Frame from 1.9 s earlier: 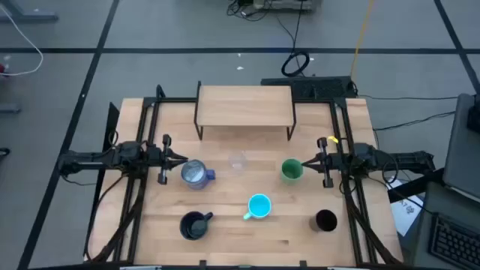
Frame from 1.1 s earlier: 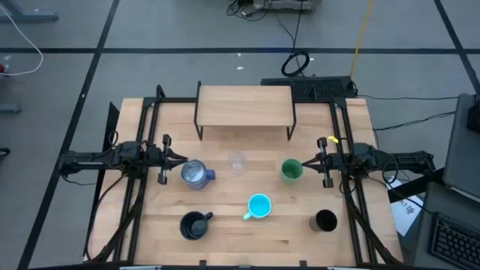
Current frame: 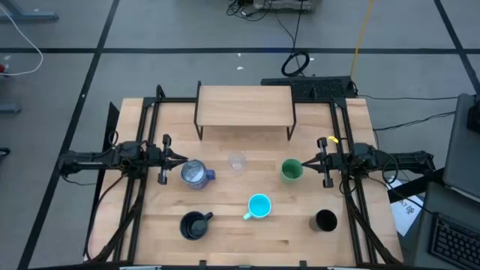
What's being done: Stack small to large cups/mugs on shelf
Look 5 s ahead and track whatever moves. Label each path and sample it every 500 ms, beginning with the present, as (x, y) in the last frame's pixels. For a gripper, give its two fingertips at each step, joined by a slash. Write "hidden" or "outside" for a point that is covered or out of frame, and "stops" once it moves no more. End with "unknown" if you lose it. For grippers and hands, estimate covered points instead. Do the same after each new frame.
robot's left gripper: (188, 160)/(188, 161) (188, 160)/(188, 161) (188, 160)/(188, 161) (188, 160)/(188, 161) (188, 159)/(188, 161) (188, 159)/(188, 160) (188, 161)/(188, 161) (183, 158)/(183, 158) (176, 146)/(176, 146) (171, 137)/(171, 137) (170, 135)/(170, 136)

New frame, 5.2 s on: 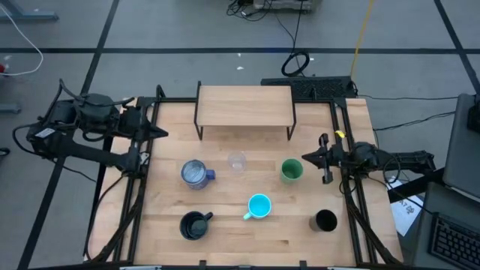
robot's left gripper: (171, 134)/(170, 134) (171, 133)/(171, 133) (178, 133)/(178, 133) (195, 149)/(195, 150) (202, 168)/(202, 169) (204, 171)/(204, 171) stops
robot's right gripper: (303, 156)/(303, 156) (309, 146)/(309, 146) (304, 138)/(304, 138) (299, 138)/(299, 138) (288, 157)/(288, 157) (292, 171)/(292, 171) (296, 183)/(297, 179) (300, 198)/(302, 189) (317, 227)/(320, 218) (318, 232)/(324, 225) (316, 229)/(322, 222)

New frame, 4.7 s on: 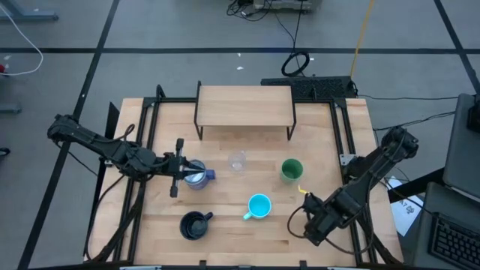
dark brown tumbler: hidden hidden (323, 221) (323, 221) (323, 221) (319, 222) (304, 218) (285, 202) (271, 187) (252, 178) (255, 158)
robot's left gripper: (205, 171)/(205, 172) (205, 171)/(205, 172) (205, 171)/(205, 172) (205, 170)/(205, 172) (205, 171)/(205, 172) (205, 171)/(205, 172) (205, 171)/(205, 172) (205, 171)/(205, 172) (205, 171)/(205, 172) (205, 170)/(205, 171) (207, 158)/(207, 159)
robot's right gripper: (318, 230)/(325, 223) (317, 228)/(321, 222) (320, 225)/(321, 224) (320, 225)/(320, 224) (319, 227)/(322, 221) (321, 226)/(321, 226) (310, 230)/(310, 230) (295, 212)/(295, 212) (279, 199)/(279, 199) (262, 189)/(262, 189) (266, 166)/(266, 166)

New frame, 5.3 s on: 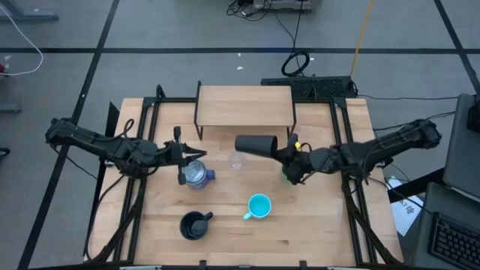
dark brown tumbler: (257, 146) (255, 141) (255, 140) (256, 138) (257, 136) (258, 134) (259, 133) (259, 133) (259, 133) (260, 127) (266, 104)
robot's right gripper: (269, 153)/(269, 153) (268, 147)/(268, 147) (268, 147)/(268, 147) (268, 147)/(268, 147) (268, 147)/(268, 147) (268, 146)/(268, 146) (267, 145)/(267, 145) (267, 145)/(267, 145) (267, 145)/(267, 145) (267, 145)/(267, 145) (271, 115)/(271, 115)

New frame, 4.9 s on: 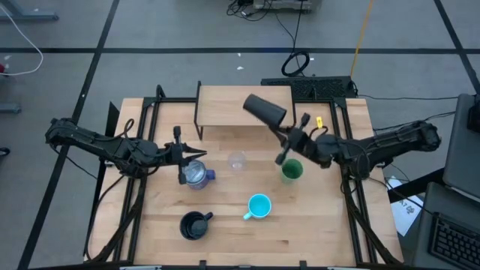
dark brown tumbler: (265, 110) (269, 86) (267, 78) (275, 80) (285, 85) (287, 86) (286, 88) (282, 90) (281, 89) stops
robot's left gripper: (207, 152)/(208, 153) (207, 136)/(207, 137) (208, 132)/(209, 133) stops
robot's right gripper: (270, 124)/(270, 124) (273, 97)/(273, 97) (271, 84)/(271, 84) (282, 84)/(283, 84) (287, 86)/(287, 86) (287, 90)/(287, 90) (284, 91)/(285, 91) (282, 93)/(283, 93) (282, 92)/(282, 92) (283, 91)/(283, 90) (285, 92)/(285, 91)

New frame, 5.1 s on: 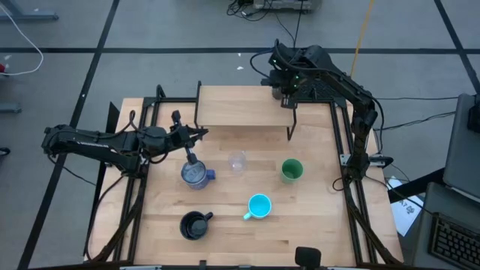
robot's right gripper: (285, 92)/(285, 91) (283, 92)/(284, 87) (278, 91)/(280, 82) (289, 86)/(296, 75) (296, 107)/(303, 98) (288, 109)/(294, 99) (289, 101)/(295, 92) (285, 97)/(290, 90) (284, 92)/(288, 87) (284, 89)/(288, 85) (294, 111)/(297, 106)

